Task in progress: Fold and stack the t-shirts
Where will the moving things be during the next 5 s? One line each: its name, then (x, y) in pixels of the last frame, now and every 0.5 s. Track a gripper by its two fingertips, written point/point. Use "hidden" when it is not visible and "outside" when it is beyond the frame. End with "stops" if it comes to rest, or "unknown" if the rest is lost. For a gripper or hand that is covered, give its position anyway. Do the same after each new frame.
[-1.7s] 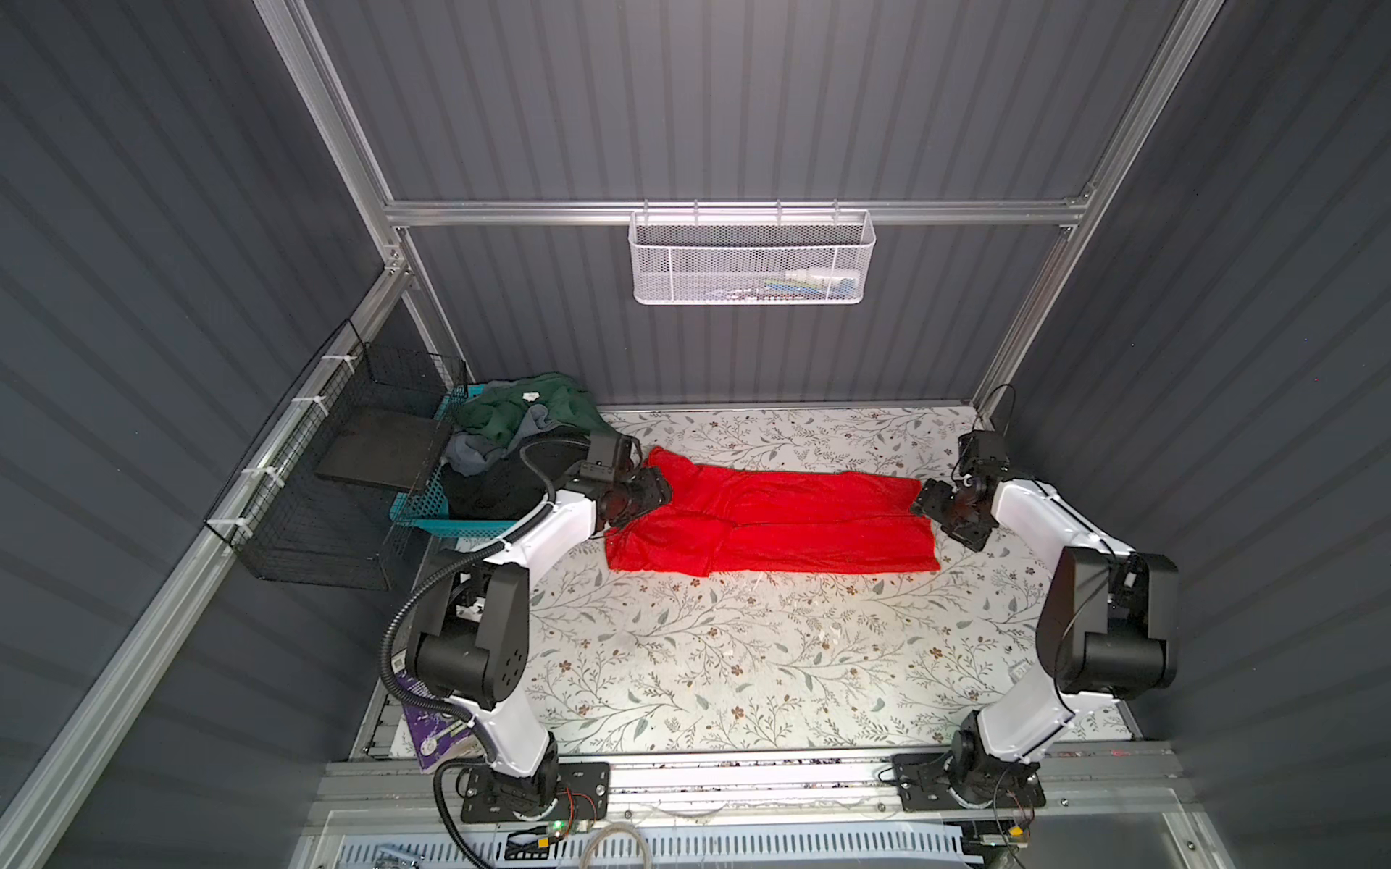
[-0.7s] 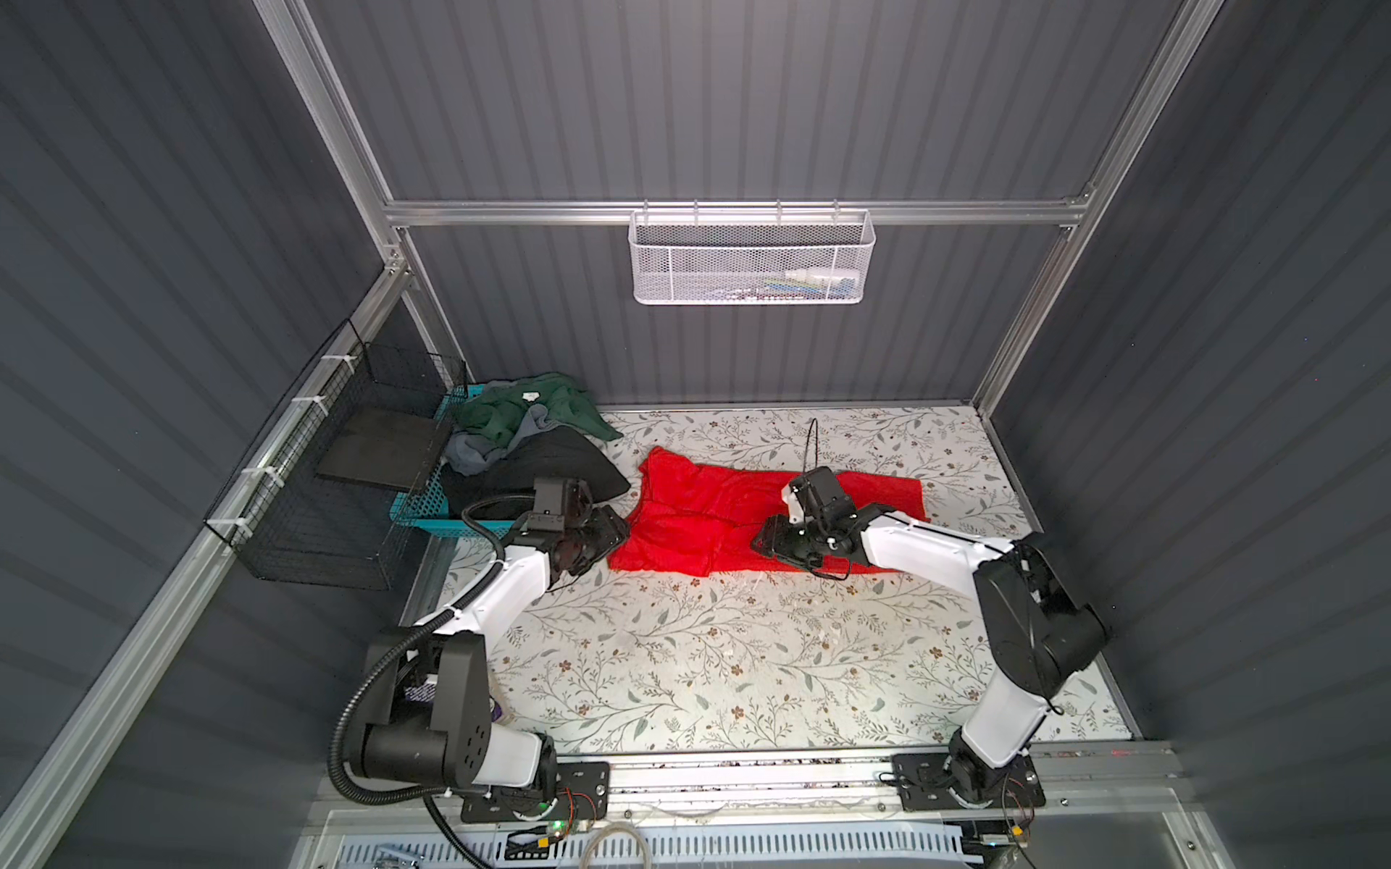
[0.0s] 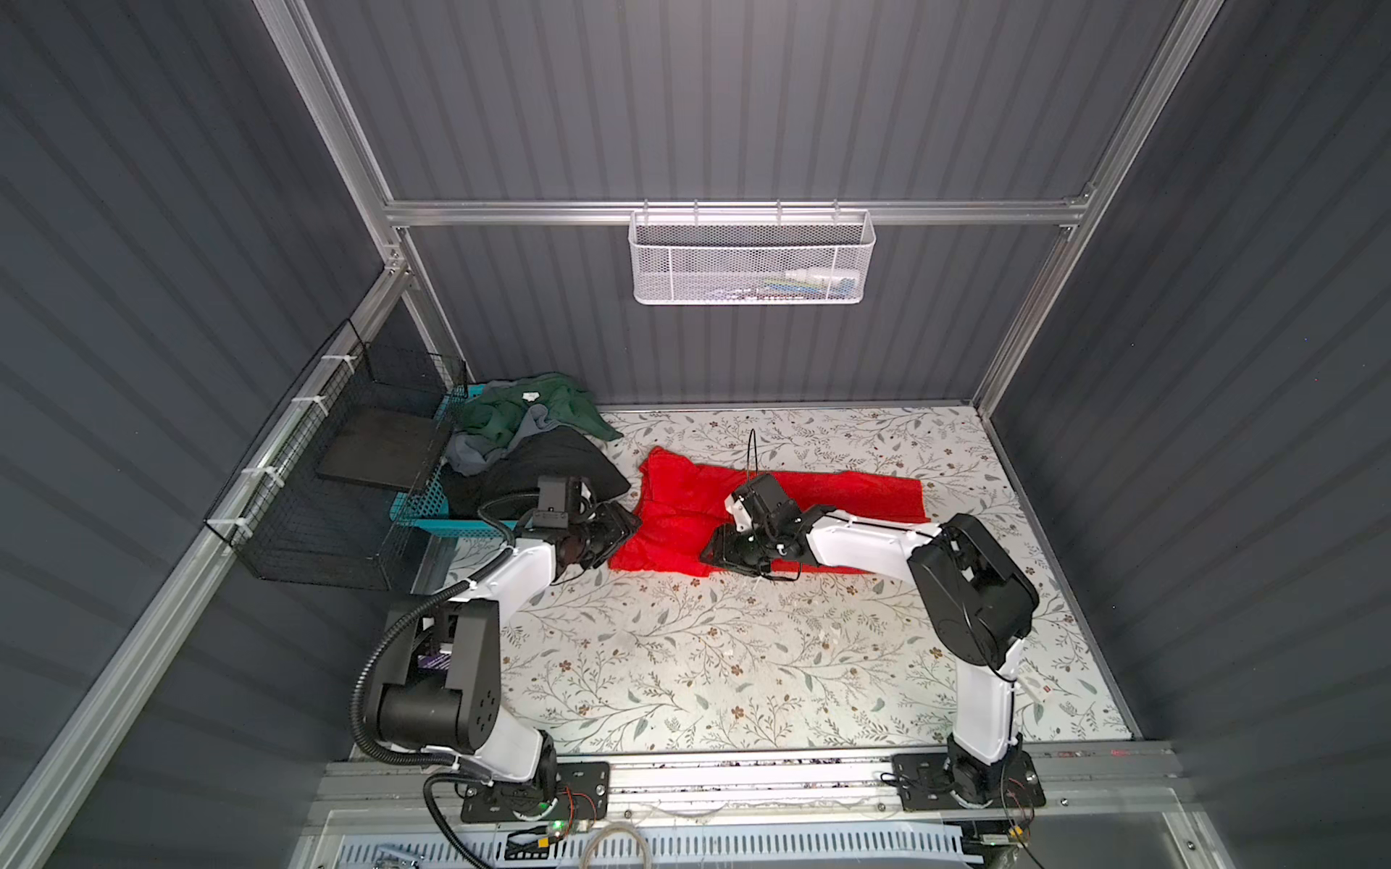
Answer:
left gripper: (637, 530)/(628, 517) (638, 530)/(630, 517) (634, 531)/(626, 520) (626, 531)/(621, 520) (630, 532)/(625, 520) (648, 535)/(642, 521) (667, 533)/(662, 515) (673, 526)/(670, 505) (676, 519)/(676, 498) (674, 499)/(674, 478) (671, 491)/(671, 471)
right gripper: (702, 558)/(713, 539) (704, 566)/(711, 551) (699, 555)/(705, 543) (701, 527)/(707, 515) (706, 502)/(713, 488) (709, 487)/(716, 470) (733, 492)/(740, 472) (788, 512)/(796, 491) (832, 533)/(841, 511) stops

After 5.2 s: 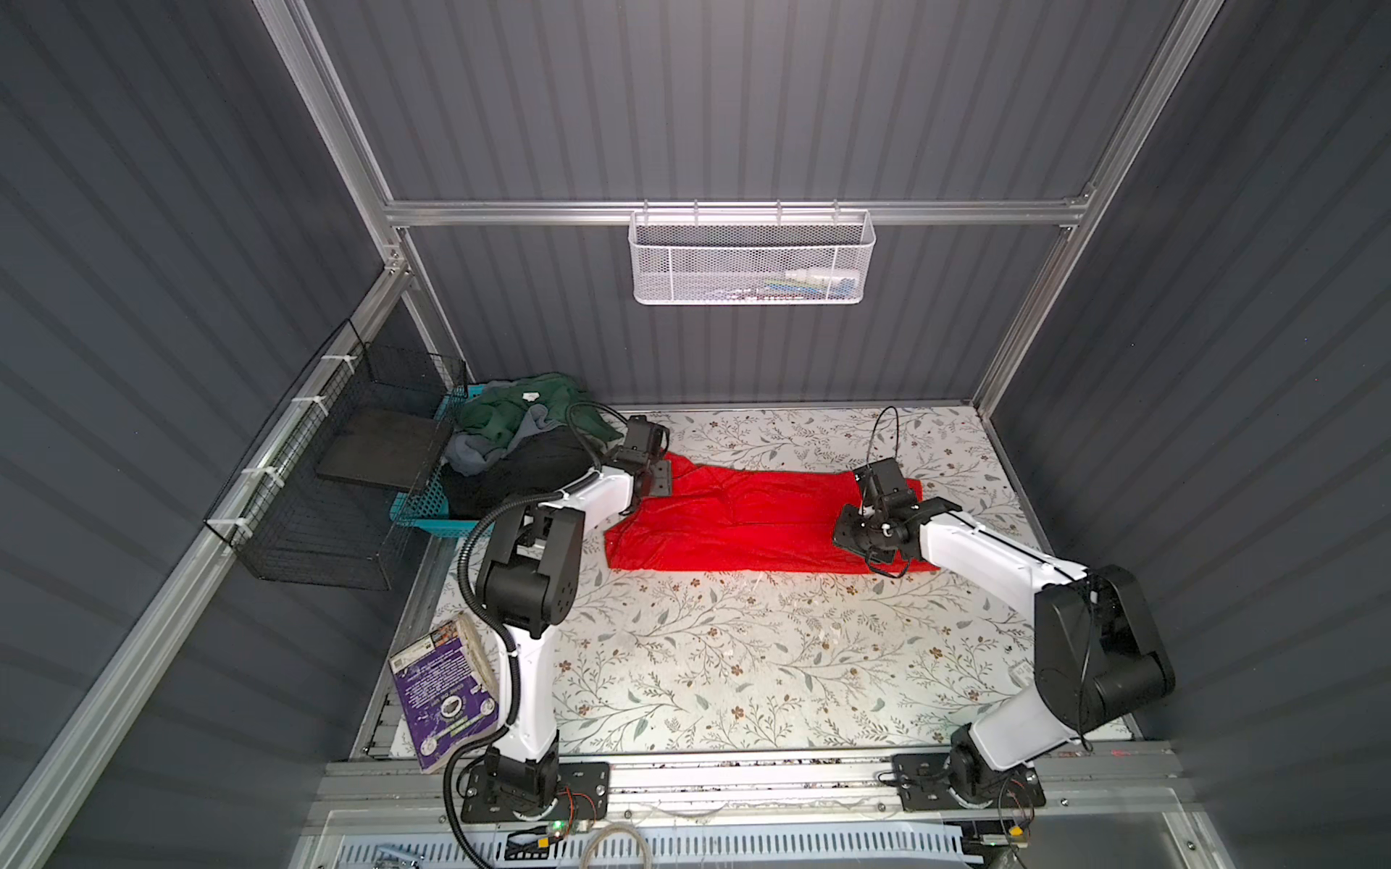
left gripper: (669, 491)/(669, 471) (663, 492)/(660, 474) (656, 493)/(651, 476) (649, 493)/(644, 477) (646, 491)/(641, 474) (647, 474)/(643, 461) (652, 451)/(647, 440) (664, 455)/(661, 441) (690, 485)/(689, 461) (683, 526)/(685, 507) (693, 511)/(695, 494)

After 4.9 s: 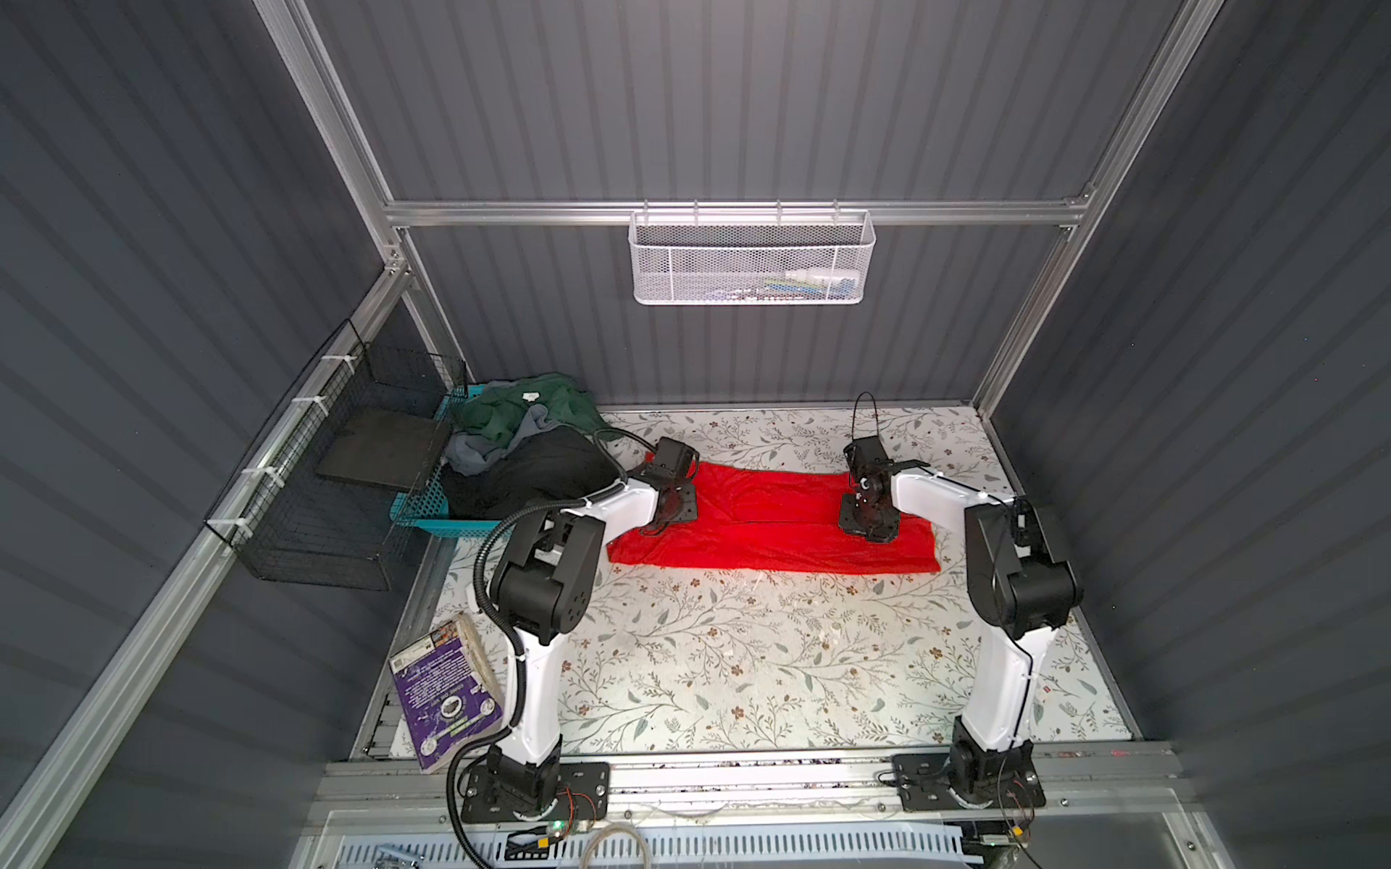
red t-shirt: (772, 519) (776, 515) (783, 515) (783, 525) (772, 532) (762, 538) (761, 547) (767, 562) stops
left gripper: (691, 517)/(693, 500) (698, 487)/(700, 469) (707, 467)/(707, 449) (714, 459)/(712, 444) (712, 450)/(709, 436) (713, 441)/(709, 428) (720, 442)/(716, 429) (738, 448)/(734, 435) (761, 444)/(756, 429) (720, 421)/(717, 402) (703, 478)/(703, 455)
right gripper: (841, 526)/(845, 508) (841, 530)/(845, 513) (827, 548)/(829, 531) (805, 562)/(809, 545) (784, 574)/(790, 556) (767, 586)/(775, 568) (760, 600)/(768, 583) (757, 618)/(764, 600) (753, 626)/(761, 609) (752, 602)/(761, 577) (787, 523)/(794, 498)

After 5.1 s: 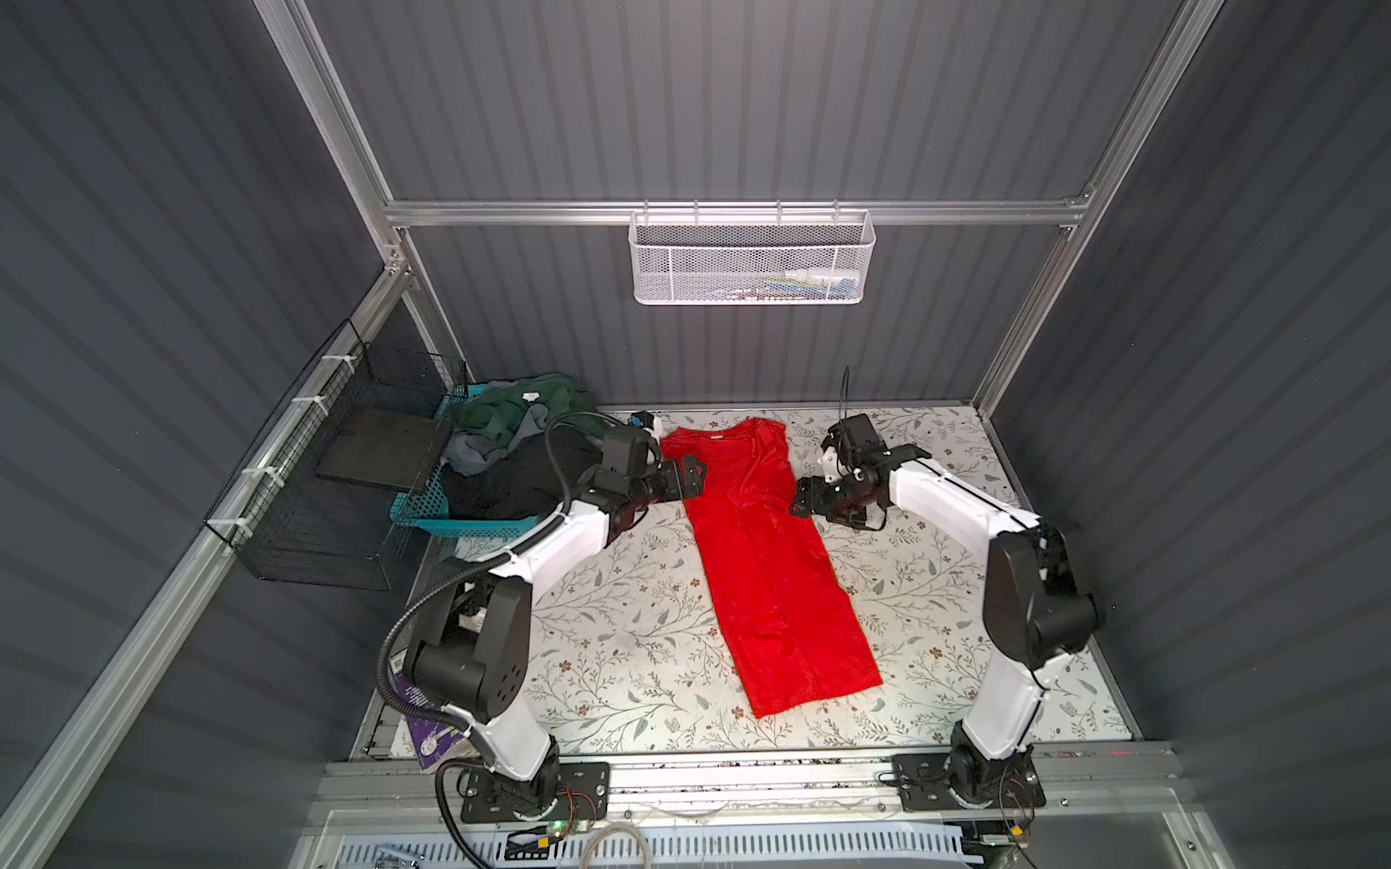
red t-shirt: (769, 569) (769, 569) (769, 569) (769, 569) (769, 569) (772, 568) (788, 559) (811, 551) stops
left gripper: (702, 489)/(702, 465) (695, 525)/(693, 499) (693, 538)/(691, 512) (693, 542)/(691, 515) (691, 546)/(689, 520) (691, 550)/(689, 524) (691, 556)/(689, 530) (693, 556)/(691, 529) (706, 574)/(704, 548) (729, 612)/(729, 587) (755, 642)/(755, 620)
right gripper: (793, 511)/(800, 487) (792, 488)/(798, 466) (800, 483)/(807, 460) (815, 482)/(823, 459) (802, 493)/(814, 474) (789, 494)/(799, 479) (818, 487)/(824, 472) (844, 481)/(852, 465) (849, 502)/(860, 483) (863, 571)/(876, 547) (866, 636)/(877, 614)

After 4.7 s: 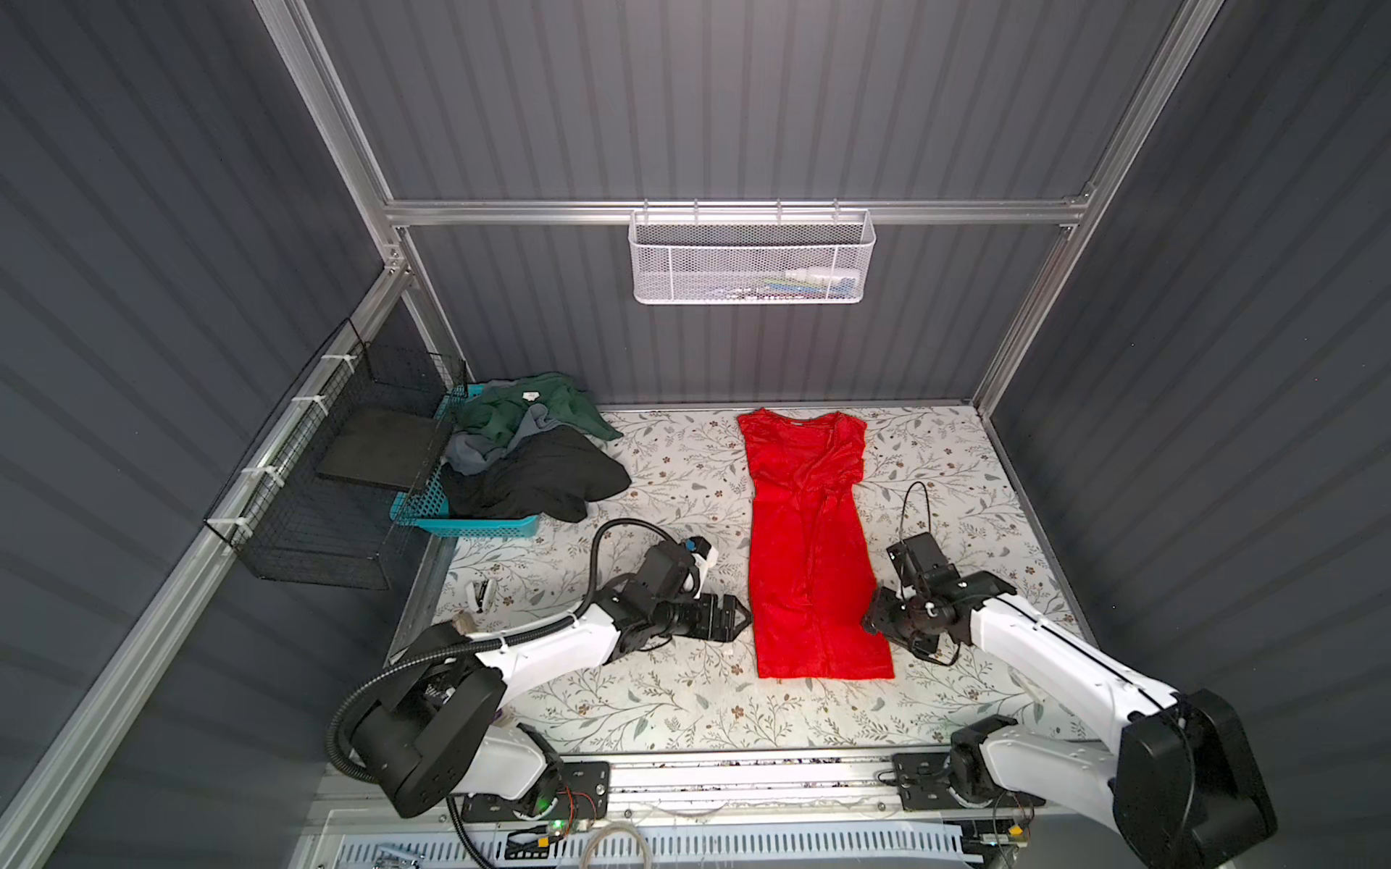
red t-shirt: (813, 547) (813, 547) (813, 547) (813, 547) (812, 545) (811, 530) (809, 506) (806, 498) stops
left gripper: (745, 630)/(745, 606) (762, 652)/(762, 632) (772, 666)/(773, 649) (767, 660)/(769, 645) (761, 650)/(764, 634) (761, 621)/(762, 604) (766, 561)/(766, 547) (768, 516)/(768, 503) (762, 498)/(762, 481) (752, 503)/(754, 479) (773, 532)/(778, 515)
right gripper: (863, 624)/(876, 600) (869, 647)/(878, 627) (873, 663)/(879, 646) (874, 660)/(880, 645) (877, 649)/(884, 634) (873, 620)/(879, 605) (863, 558)/(869, 543) (853, 506)/(859, 491) (852, 487)/(860, 469) (859, 490)/(871, 466) (855, 545)/(869, 523)

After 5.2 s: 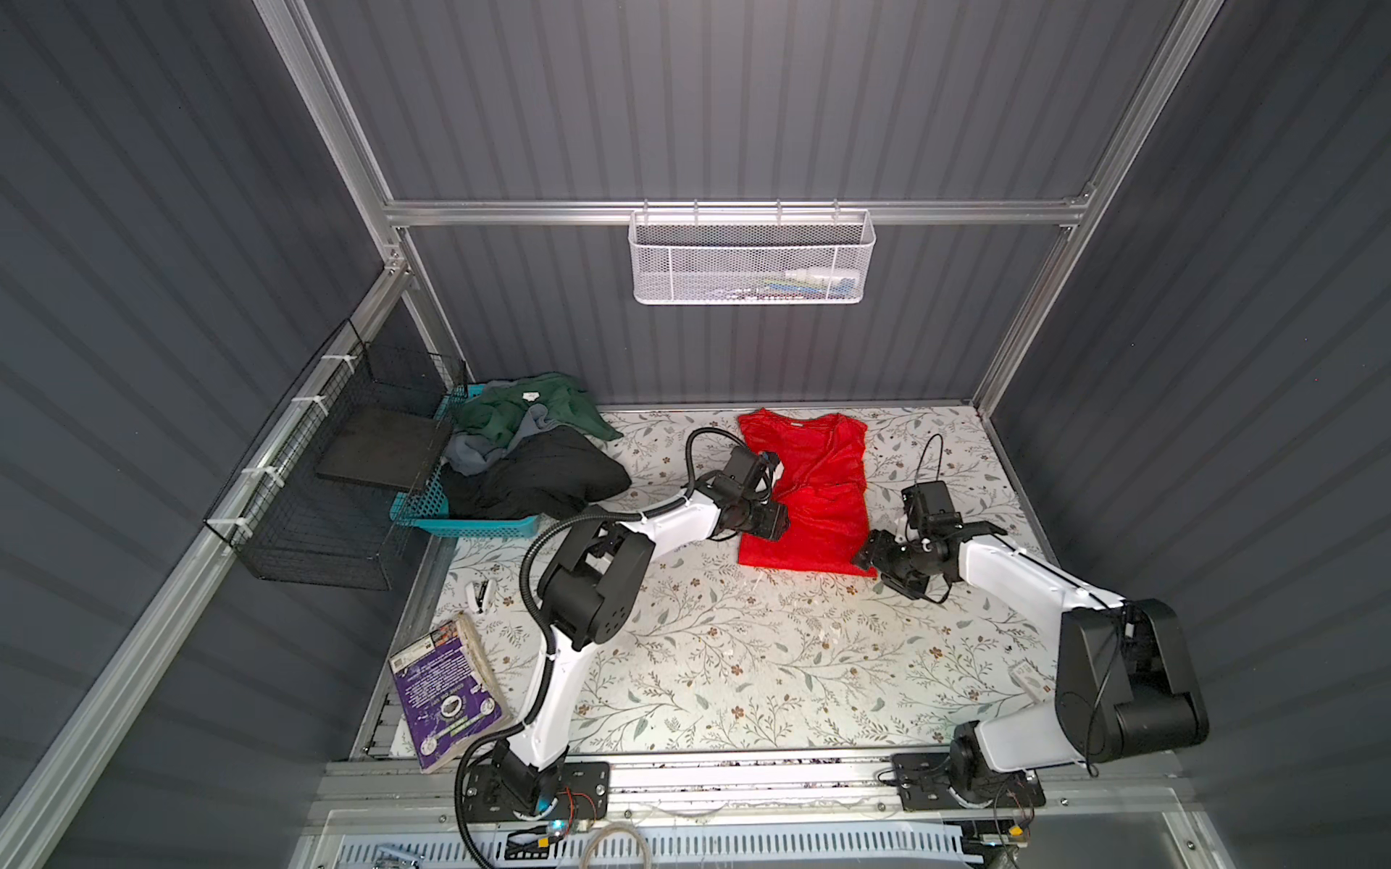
left gripper: (782, 532)/(787, 517) (763, 489)/(767, 471) (746, 512)/(748, 489) (738, 549)/(738, 527) (748, 571)/(748, 551) (755, 572)/(754, 554) (757, 566)/(756, 550) (755, 562)/(755, 547) (758, 559)/(758, 546) (750, 566)/(750, 552) (750, 576)/(750, 561)

